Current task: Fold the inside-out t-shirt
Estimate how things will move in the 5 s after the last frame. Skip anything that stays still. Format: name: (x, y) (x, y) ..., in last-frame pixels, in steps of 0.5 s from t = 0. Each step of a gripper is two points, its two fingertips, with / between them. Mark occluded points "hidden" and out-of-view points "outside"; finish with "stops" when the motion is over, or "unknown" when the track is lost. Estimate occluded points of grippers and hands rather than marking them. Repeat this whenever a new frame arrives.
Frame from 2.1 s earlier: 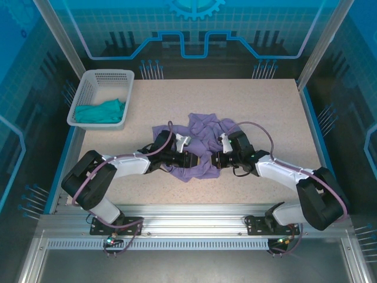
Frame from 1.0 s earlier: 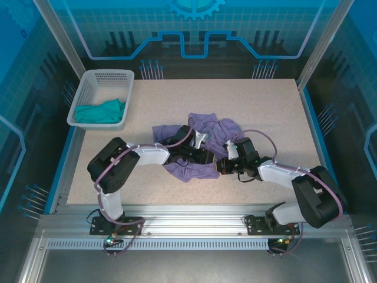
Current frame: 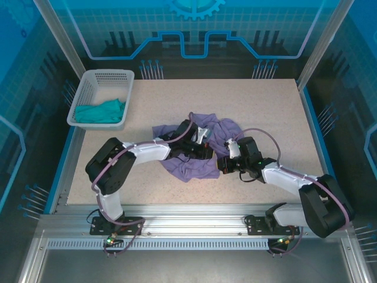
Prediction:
purple t-shirt: (198, 146) (198, 146) (197, 146) (197, 146) (197, 146) (197, 146) (197, 146) (197, 146) (197, 146) (196, 146) (193, 138)
robot's left gripper: (214, 156)/(214, 156) (214, 149)/(214, 149) (212, 148)/(213, 148) (209, 144)/(209, 144) (190, 143)/(196, 141) (180, 166)/(187, 165) (183, 168)/(188, 167) (187, 169)/(187, 169) (176, 155)/(176, 155) (162, 141)/(162, 141) (147, 116)/(147, 116)
robot's right gripper: (217, 163)/(217, 163) (216, 161)/(219, 159) (207, 163)/(211, 161) (205, 159)/(205, 158) (202, 158)/(202, 158) (201, 152)/(201, 152) (201, 153)/(201, 153) (201, 152)/(201, 152) (201, 145)/(205, 145) (212, 132)/(221, 131) (228, 120)/(229, 120)

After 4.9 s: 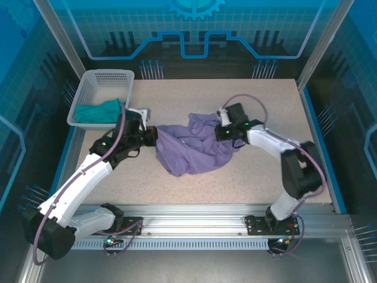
purple t-shirt: (197, 145) (179, 121) (166, 140) (169, 141) (169, 141) (169, 141) (168, 131) (163, 115) (158, 98) (180, 86) (197, 83)
robot's left gripper: (155, 132)/(155, 132) (99, 79)/(99, 78) (111, 98)/(112, 98) (118, 101)/(118, 101) (119, 101)/(119, 101) (118, 101)/(118, 101) (112, 100)/(112, 100) (97, 82)/(98, 82) (7, 41)/(7, 40) (104, 36)/(104, 36) (75, 24)/(76, 24)
robot's right gripper: (217, 133)/(217, 133) (234, 106)/(235, 106) (217, 141)/(227, 140) (196, 143)/(203, 143) (193, 145)/(197, 145) (210, 131)/(210, 131) (223, 127)/(223, 127) (249, 90)/(249, 90) (317, 62)/(317, 62) (285, 55)/(285, 55) (303, 52)/(303, 52)

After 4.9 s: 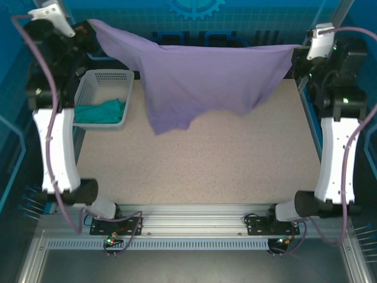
purple t-shirt: (197, 77) (194, 106) (192, 129) (191, 129) (179, 136) stops
robot's left gripper: (87, 23)/(87, 23) outside outside (136, 54)/(142, 52) (157, 84)/(167, 80) (214, 153)/(221, 162) (227, 170)/(230, 178) (226, 165)/(226, 165) (221, 165)/(221, 165) stops
robot's right gripper: (297, 50)/(297, 50) (354, 67)/(355, 67) (324, 49)/(325, 49) (254, 61)/(259, 60) (241, 112)/(250, 111) (239, 157)/(248, 158) (243, 153)/(243, 153) (235, 127)/(236, 128) (234, 139)/(241, 139) (233, 150)/(240, 151) (229, 143)/(233, 143)

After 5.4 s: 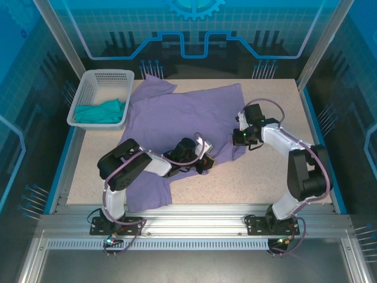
purple t-shirt: (177, 134) (177, 134) (177, 134) (177, 134) (177, 134) (178, 134) (179, 134) (182, 133) (185, 133) (186, 133) (192, 123)
robot's left gripper: (215, 162)/(215, 162) (213, 161)/(213, 161) (213, 161)/(213, 161) (213, 161)/(213, 161) (213, 161)/(213, 161) (217, 159)/(217, 159) (219, 157)/(223, 161) (188, 148)/(195, 149) (162, 163)/(172, 162) (164, 155)/(174, 153) (185, 127)/(194, 125)
robot's right gripper: (235, 141)/(235, 141) (217, 140)/(218, 140) (226, 138)/(232, 138) (223, 149)/(230, 147) (227, 145)/(227, 145) (240, 144)/(240, 144) (250, 148)/(250, 148) (268, 138)/(269, 138) (266, 134)/(266, 134) (259, 134)/(259, 134) (259, 133)/(259, 133)

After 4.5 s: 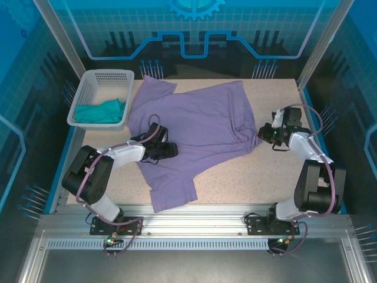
purple t-shirt: (186, 133) (192, 123) (192, 122) (192, 122) (196, 121) (205, 120) (213, 121) (215, 122) (206, 97) (207, 109) (212, 137)
robot's left gripper: (164, 154)/(175, 152) (185, 125)/(195, 124) (152, 156)/(164, 155) (152, 174)/(160, 173) (155, 170)/(155, 170) (135, 107)/(135, 107) (78, 55)/(79, 55) (135, 28)/(135, 28) (109, 37)/(109, 37) (39, 40)/(39, 40) (144, 33)/(145, 33)
robot's right gripper: (259, 134)/(259, 134) (259, 133)/(260, 133) (258, 137)/(258, 137) (257, 138)/(257, 138) (257, 137)/(257, 137) (298, 104)/(298, 104) (354, 84)/(354, 84) (309, 65)/(309, 65) (329, 64)/(329, 64) (373, 76)/(374, 76) (313, 66)/(313, 66)

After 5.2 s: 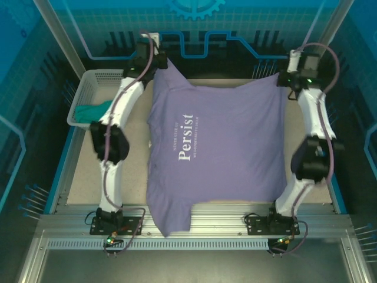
purple t-shirt: (212, 144) (211, 132) (210, 129) (210, 129) (210, 129) (210, 129) (210, 129) (210, 129) (214, 121) (217, 118) (217, 130)
robot's left gripper: (160, 54)/(160, 54) (159, 77)/(170, 75) (171, 116)/(183, 113) (171, 154)/(183, 153) (171, 156)/(183, 155) (164, 185)/(176, 186) (166, 200)/(176, 204) (169, 199)/(169, 199) (165, 153)/(166, 153) (133, 97)/(133, 97) (102, 45)/(103, 44)
robot's right gripper: (284, 75)/(284, 75) (256, 91)/(263, 91) (276, 127)/(286, 130) (283, 156)/(291, 161) (284, 155)/(289, 157) (286, 154)/(286, 154) (285, 152)/(285, 152) (285, 152)/(285, 152) (280, 144)/(280, 144) (319, 99)/(319, 99) (333, 85)/(333, 85)

